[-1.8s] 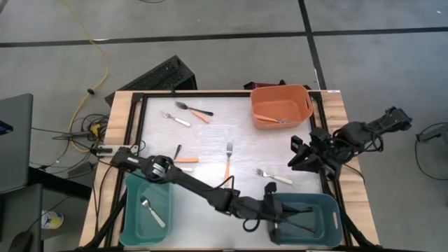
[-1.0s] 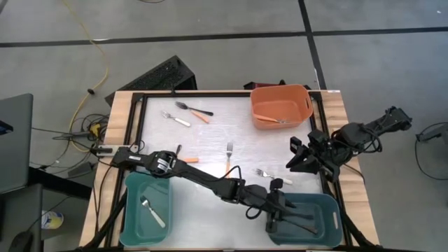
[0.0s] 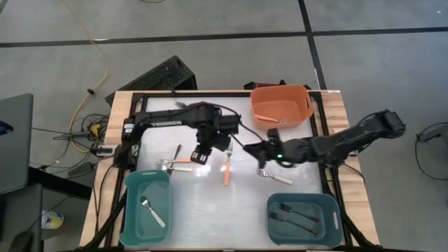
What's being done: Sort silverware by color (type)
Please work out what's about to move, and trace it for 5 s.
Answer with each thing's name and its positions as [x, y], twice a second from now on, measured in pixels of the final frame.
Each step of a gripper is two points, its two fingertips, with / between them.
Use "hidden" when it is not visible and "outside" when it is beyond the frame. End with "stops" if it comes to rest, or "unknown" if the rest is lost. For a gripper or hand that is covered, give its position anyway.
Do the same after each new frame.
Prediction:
orange-handled fork: [228, 164] [228, 164] [228, 164] [228, 164] [227, 164] [244, 133] [260, 103] [279, 104] [281, 109] [284, 115] [286, 118]
robot's left gripper: [209, 147]/[207, 152] [185, 140]/[183, 144] [185, 137]/[184, 142] [183, 140]/[182, 144] [182, 140]/[181, 144] [185, 135]/[185, 139] [199, 109]/[200, 114] [208, 78]/[210, 82] [213, 79]/[215, 82] [215, 92]/[217, 95] [201, 114]/[202, 118]
robot's right gripper: [242, 148]/[243, 146] [224, 161]/[227, 160] [220, 164]/[224, 163] [224, 161]/[232, 158] [227, 167]/[231, 165] [224, 146]/[224, 145] [255, 101]/[255, 100] [270, 106]/[270, 105] [272, 113]/[271, 111] [275, 109]/[274, 106] [261, 110]/[263, 107]

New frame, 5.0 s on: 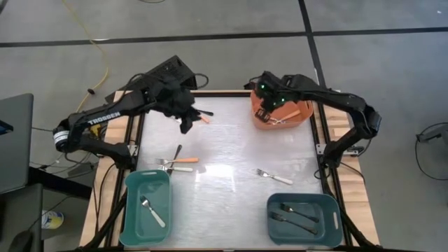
white-handled fork: [274, 177] [274, 177] [274, 177] [274, 177] [274, 177] [264, 162] [242, 135] [235, 132] [229, 129] [225, 129] [225, 134]
robot's left gripper: [201, 114]/[202, 118] [200, 127]/[201, 131] [200, 125]/[201, 129] [200, 126]/[200, 130] [199, 126]/[200, 130] [197, 137]/[197, 141] [212, 137]/[211, 140] [221, 136]/[221, 140] [221, 138]/[222, 141] [222, 140]/[222, 144] [222, 144]/[222, 148]
robot's right gripper: [261, 110]/[263, 107] [260, 158]/[260, 154] [269, 168]/[270, 166] [271, 177]/[273, 173] [272, 180]/[274, 174] [266, 164]/[266, 164] [234, 131]/[234, 131] [223, 130]/[223, 130] [223, 132]/[223, 132] [224, 125]/[224, 125] [225, 130]/[225, 130]

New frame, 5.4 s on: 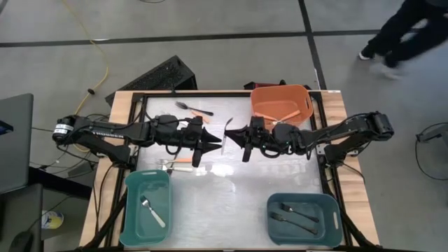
white-handled fork: [225, 136] [220, 133] [219, 132] [218, 131] [200, 132] [161, 175] [139, 203] [143, 208] [147, 213] stops
robot's left gripper: [222, 141]/[222, 145] [224, 140]/[225, 144] [220, 134]/[221, 138] [221, 135]/[221, 137] [198, 141]/[198, 141] [135, 195]/[135, 195] [137, 206]/[138, 206] [133, 215]/[136, 221] [166, 204]/[164, 208] [195, 156]/[195, 160] [181, 153]/[182, 160]
robot's right gripper: [225, 132]/[225, 132] [219, 131]/[219, 131] [222, 124]/[222, 124] [222, 123]/[222, 123] [225, 148]/[224, 140] [230, 162]/[230, 154] [228, 160]/[229, 152] [228, 156]/[229, 149] [228, 160]/[229, 154] [229, 169]/[231, 163] [230, 171]/[232, 164]

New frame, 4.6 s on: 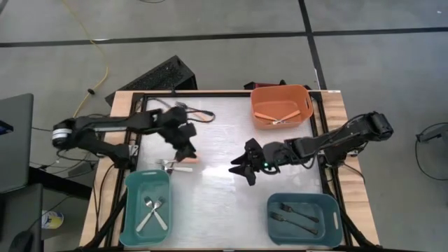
orange-handled fork: [178, 161] [178, 161] [178, 161] [178, 161] [183, 160] [203, 126] [211, 119] [212, 118] [229, 114] [249, 108] [264, 106]
robot's left gripper: [196, 151]/[197, 156] [181, 154]/[181, 161] [185, 154]/[185, 162] [186, 156]/[186, 163] [191, 157]/[192, 159] [211, 122]/[211, 124] [213, 107]/[214, 109] [212, 104]/[213, 105] [213, 106]/[215, 107] [212, 109]/[216, 114] [192, 111]/[198, 117]
robot's right gripper: [229, 170]/[231, 163] [230, 171]/[233, 164] [231, 172]/[234, 165] [231, 173]/[234, 166] [231, 173]/[234, 166] [231, 171]/[233, 163] [223, 141]/[226, 132] [215, 133]/[221, 126] [210, 133]/[215, 127] [231, 124]/[232, 124] [282, 111]/[282, 111]

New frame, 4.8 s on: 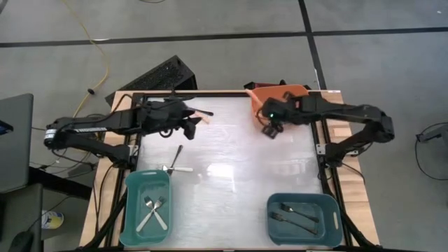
orange-handled fork: [261, 105] [268, 107] [273, 109] [275, 111] stops
white-handled fork: hidden hidden hidden hidden hidden hidden [176, 119] [176, 119] [178, 127] [187, 133] [198, 138]
robot's left gripper: [196, 111]/[202, 117] [193, 115]/[199, 121] [193, 119]/[198, 125] [189, 120]/[195, 127] [196, 134]/[199, 141] [187, 116]/[188, 124] [180, 118]/[179, 125] [183, 123]/[181, 130] [180, 130]/[179, 133] [192, 134]/[192, 134] [203, 131]/[203, 131]
robot's right gripper: [270, 115]/[270, 114] [287, 110]/[287, 110] [289, 112]/[290, 106] [286, 119]/[291, 114] [265, 151]/[268, 144] [259, 171]/[262, 165] [258, 173]/[260, 167] [257, 174]/[259, 168] [255, 175]/[258, 169] [255, 173]/[257, 166] [253, 167]/[256, 161]

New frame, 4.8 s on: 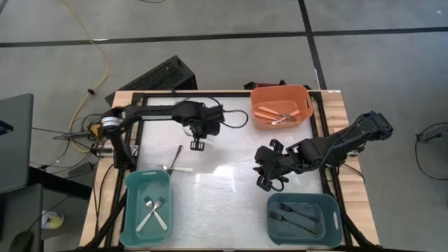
white-handled fork: [198, 138] [198, 138] [197, 139] [197, 139] hidden hidden [150, 196] [161, 205] stops
robot's left gripper: [204, 134]/[204, 134] [201, 132]/[200, 136] [203, 136]/[201, 145] [203, 141]/[203, 141] [190, 160]/[190, 160] [159, 189]/[158, 189] [156, 195]/[152, 199] [166, 177]/[161, 189] [180, 130]/[185, 139] [174, 147]/[180, 154] [171, 154]/[177, 161]
robot's right gripper: [254, 169]/[256, 163] [252, 166]/[254, 160] [253, 170]/[255, 163] [253, 169]/[255, 162] [247, 163]/[250, 156] [242, 149]/[245, 143] [242, 153]/[245, 148] [246, 157]/[248, 151] [248, 162]/[249, 156] [249, 171]/[251, 164] [251, 175]/[252, 168]

